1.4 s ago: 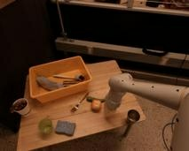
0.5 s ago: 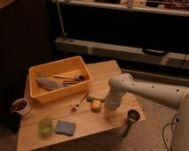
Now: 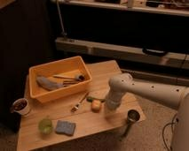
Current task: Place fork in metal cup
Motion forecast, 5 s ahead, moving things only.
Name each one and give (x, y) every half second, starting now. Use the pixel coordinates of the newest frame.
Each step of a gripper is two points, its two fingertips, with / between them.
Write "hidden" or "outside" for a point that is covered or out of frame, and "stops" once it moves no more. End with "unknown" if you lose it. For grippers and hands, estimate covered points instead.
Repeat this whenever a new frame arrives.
robot's right gripper: (106, 117)/(103, 112) (107, 117)/(103, 112) (102, 112)/(99, 107) (95, 102)/(82, 93) (96, 102)/(79, 90) (94, 101)/(77, 90) (92, 105)/(76, 95) (89, 105)/(73, 96) (86, 107)/(71, 99) (85, 108)/(70, 100) (85, 109)/(71, 101)

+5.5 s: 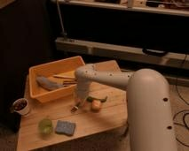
metal fork: (79, 103) (79, 103) (79, 103) (79, 103) (80, 103) (81, 103) (80, 103) (79, 98) (85, 88) (98, 86) (109, 90)
robot's right gripper: (82, 106)/(73, 102) (84, 108)/(71, 102) (84, 107)/(71, 100) (85, 107)/(73, 100) (83, 106)/(75, 101) (83, 106)/(76, 102) (79, 104)/(78, 103) (78, 100)/(77, 99) (82, 91)/(81, 90) (98, 87)/(97, 86) (111, 90)/(110, 89)

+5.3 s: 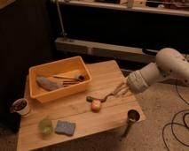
metal fork: (115, 93) (120, 102) (125, 110) (128, 110) (131, 109) (130, 109) (131, 112) (132, 113) stops
robot's right gripper: (115, 96)/(114, 94) (126, 104)/(125, 103) (121, 114)/(120, 112) (125, 113)/(125, 111) (128, 111)/(128, 109) (127, 110)/(127, 108) (127, 113)/(127, 111) (128, 114)/(128, 113) (129, 115)/(129, 114) (128, 119)/(127, 110) (130, 126)/(128, 104)

